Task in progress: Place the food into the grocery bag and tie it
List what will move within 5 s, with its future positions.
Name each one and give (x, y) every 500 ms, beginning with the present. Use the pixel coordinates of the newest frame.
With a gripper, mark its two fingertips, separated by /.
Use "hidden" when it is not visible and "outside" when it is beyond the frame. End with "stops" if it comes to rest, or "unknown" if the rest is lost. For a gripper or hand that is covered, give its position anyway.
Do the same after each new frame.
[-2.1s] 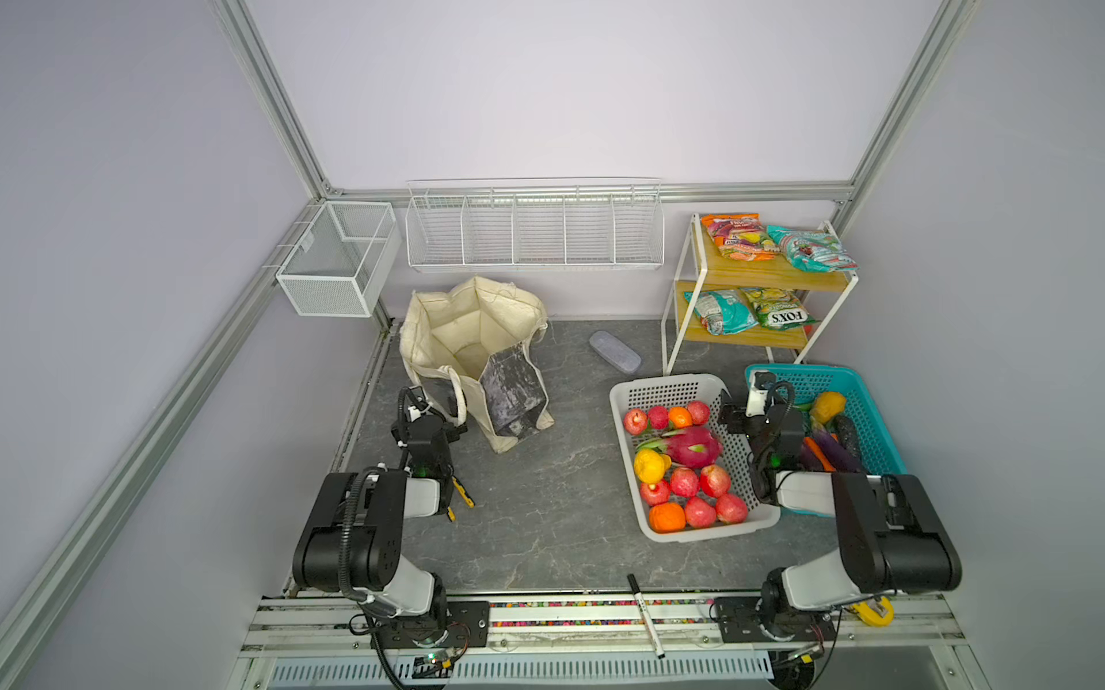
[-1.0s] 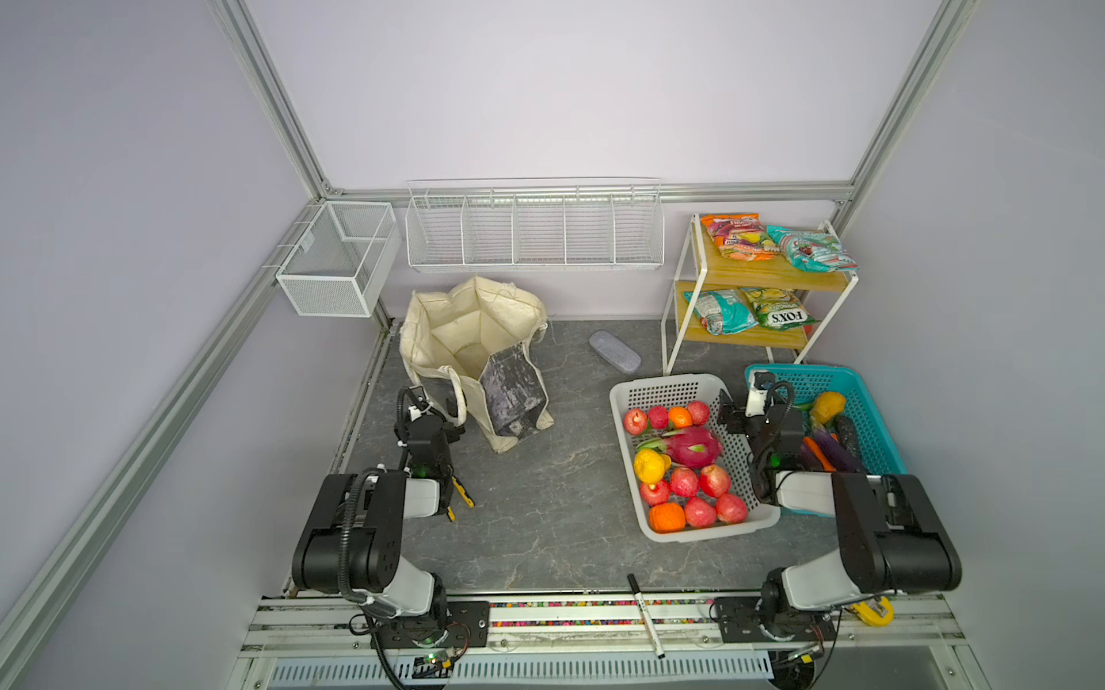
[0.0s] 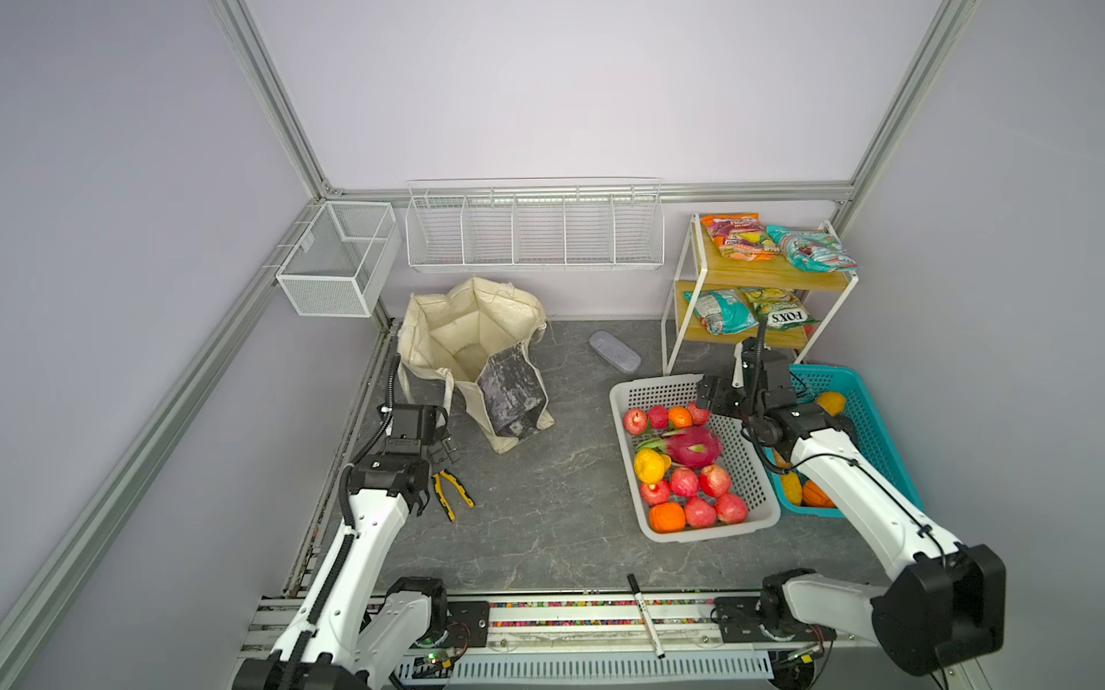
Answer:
cream canvas tote bag: (478, 357) (478, 357) (478, 357) (478, 357) (478, 357) (478, 357) (478, 357) (496, 381) (517, 427) (521, 445) (521, 445)
robot's left gripper: (398, 469)/(444, 445) (421, 483)/(462, 451) (417, 469)/(454, 428) (397, 409)/(426, 367) (397, 387)/(417, 349) (411, 380)/(424, 359) (420, 361)/(421, 360) (436, 362)/(437, 361) (457, 395)/(458, 394) (469, 432)/(470, 432) (468, 437)/(469, 436)
robot's right gripper: (698, 385)/(739, 394) (676, 365)/(716, 376) (596, 337)/(633, 348) (542, 326)/(577, 338) (525, 326)/(559, 338) (516, 322)/(540, 335) (530, 329)/(532, 330) (539, 352)/(542, 352) (576, 414)/(580, 413) (574, 438)/(604, 424) (567, 399)/(601, 386)

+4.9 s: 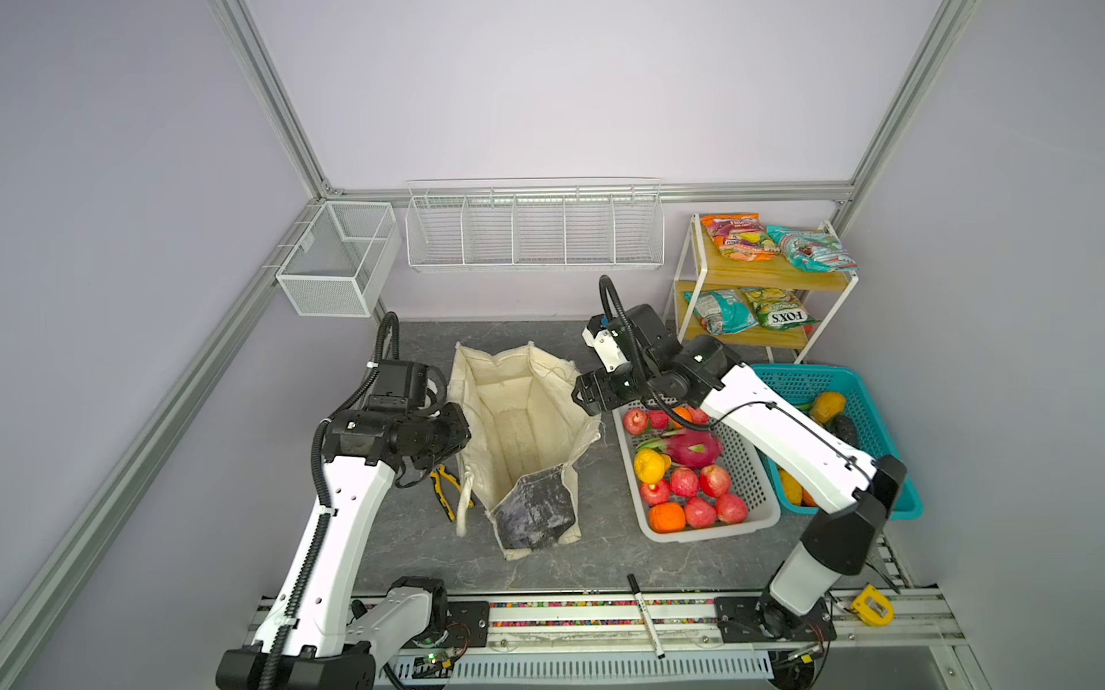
robot's left gripper: (468, 437)/(469, 437) (456, 431)/(457, 430) (438, 422)/(439, 421) (460, 435)/(461, 435) stops
robot's right gripper: (573, 398)/(607, 385) (584, 404)/(587, 403) (625, 401)/(627, 400) (606, 425)/(623, 420) (593, 396)/(636, 388) (685, 388)/(726, 413) (676, 452)/(706, 491) (656, 444)/(684, 487) (642, 442)/(669, 483) stops

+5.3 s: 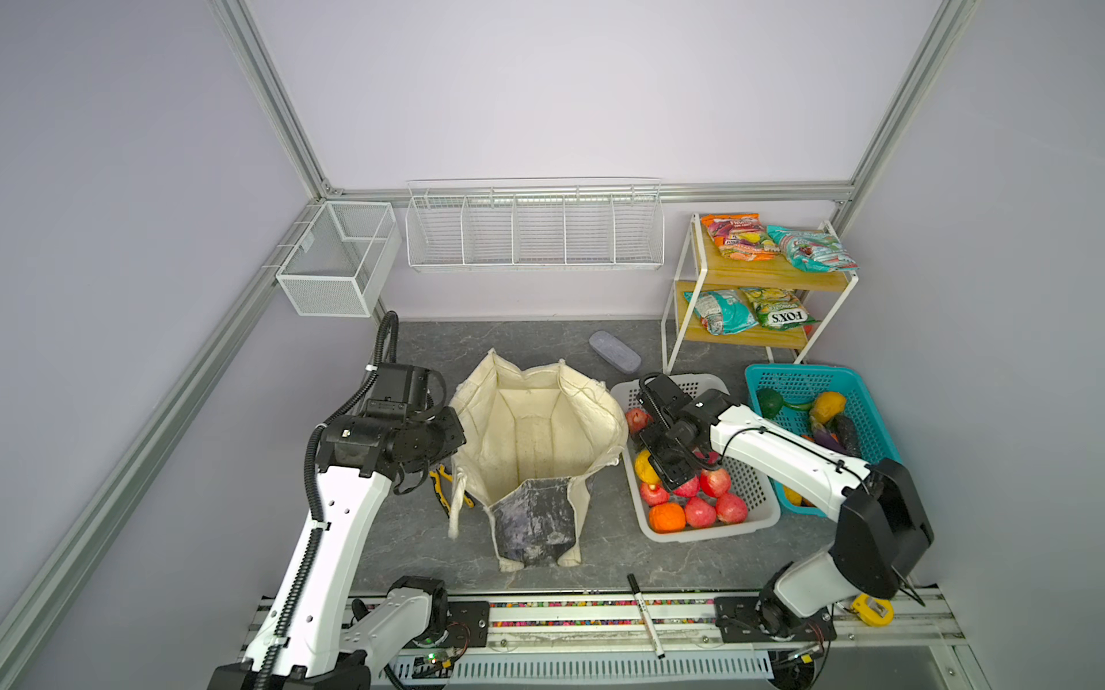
yellow pear: (651, 464) (651, 464) (631, 379) (534, 411) (523, 426) (525, 431) hidden hidden hidden (538, 470) (537, 469)
robot's right gripper: (640, 451)/(661, 484) (643, 454)/(660, 480) (636, 366)/(662, 385) (516, 431)/(542, 418) (517, 442)/(540, 425) (523, 458)/(545, 440) (524, 475)/(545, 457) (530, 485)/(551, 467) (524, 486)/(556, 460) (504, 431)/(540, 408) (620, 344)/(666, 341)

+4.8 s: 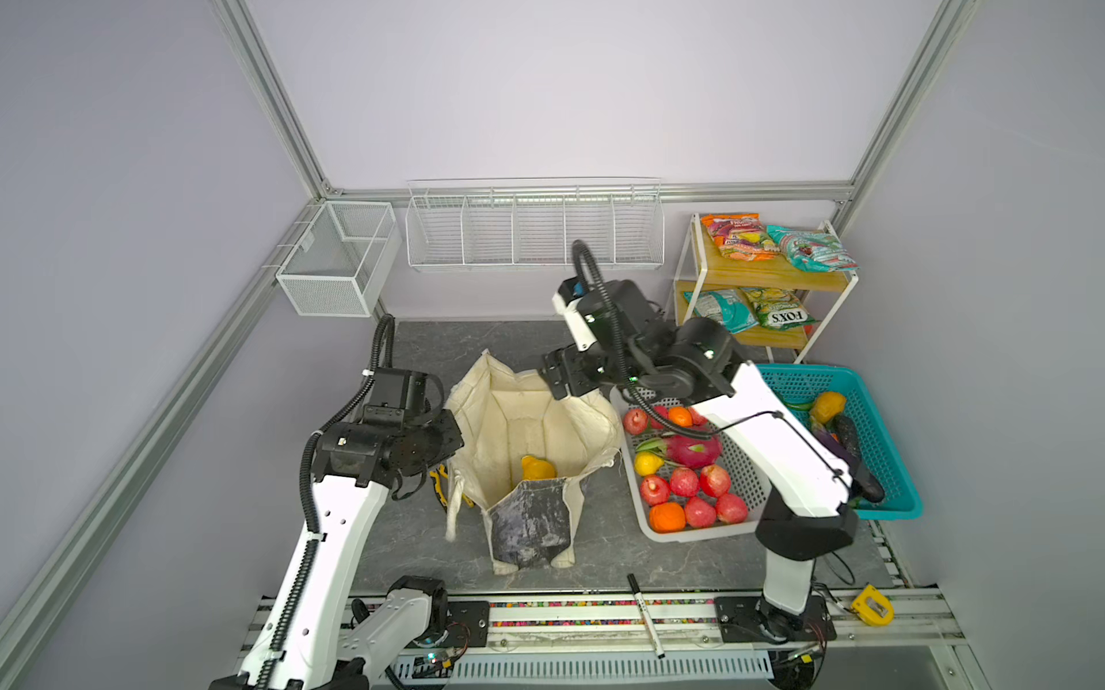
red apple: (715, 481) (715, 481) (715, 481) (715, 481) (715, 481) (715, 482) (715, 483) (717, 473) (702, 423) (647, 373) hidden
robot's right gripper: (540, 369)/(583, 351) (690, 398)/(733, 417) (695, 460)/(739, 484) (703, 469)/(737, 490) (700, 467)/(735, 486) (700, 473)/(733, 488) (701, 476)/(729, 489) (702, 472)/(728, 484) (699, 409)/(725, 422) (569, 383)/(595, 378) (516, 438)/(538, 423)

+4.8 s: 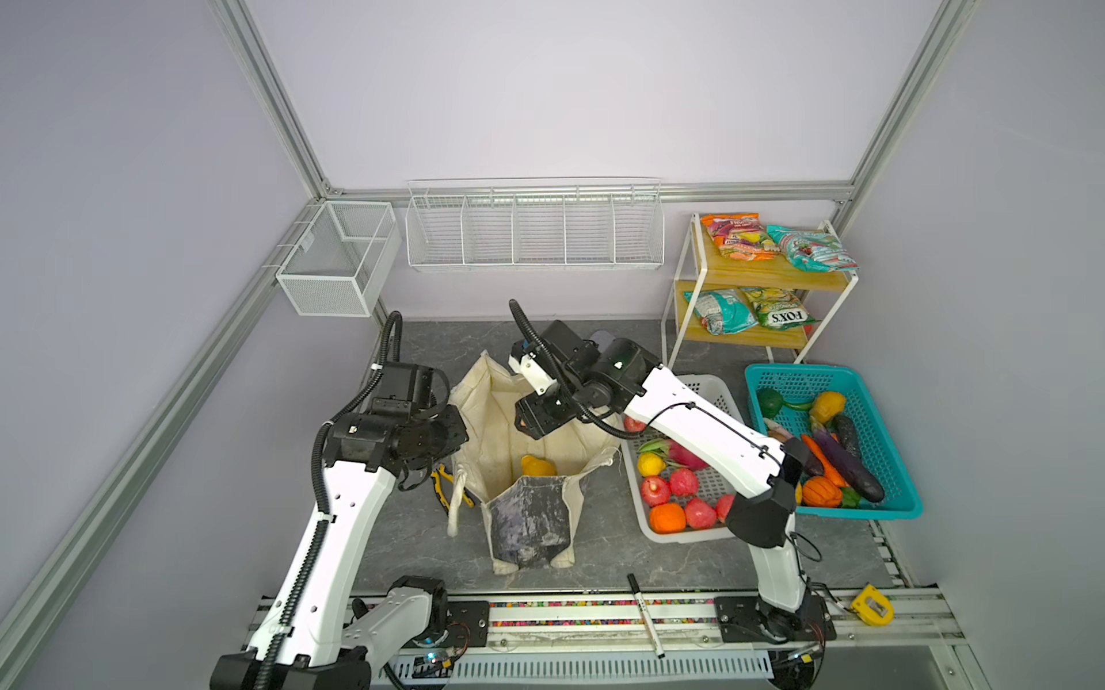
robot's right gripper: (519, 424)/(543, 411) (513, 451)/(534, 434) (516, 469)/(536, 451) (519, 480)/(538, 462) (519, 488)/(539, 470) (517, 491)/(540, 471) (513, 490)/(545, 462) (500, 449)/(532, 423) (536, 392)/(575, 367) (668, 369)/(715, 371) (703, 425)/(745, 444)

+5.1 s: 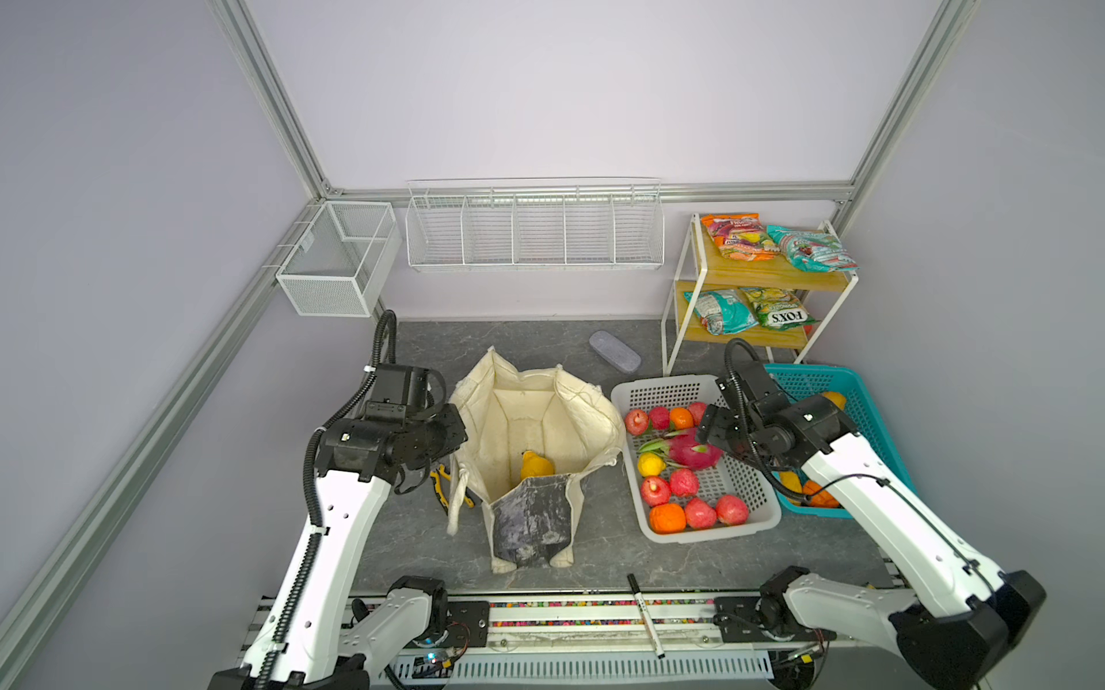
pink dragon fruit: (689, 448) (689, 448) (689, 448) (689, 448) (689, 448) (689, 448) (689, 448) (689, 448) (689, 445) (694, 390) (651, 346)
robot's right gripper: (701, 430)/(743, 449) (697, 440)/(731, 470) (712, 430)/(730, 470) (703, 428)/(719, 466) (700, 426)/(714, 464) (695, 427)/(709, 464) (692, 429)/(707, 465) (690, 428)/(706, 466) (694, 425)/(707, 459) (706, 370)/(720, 406) (659, 316)/(687, 340)

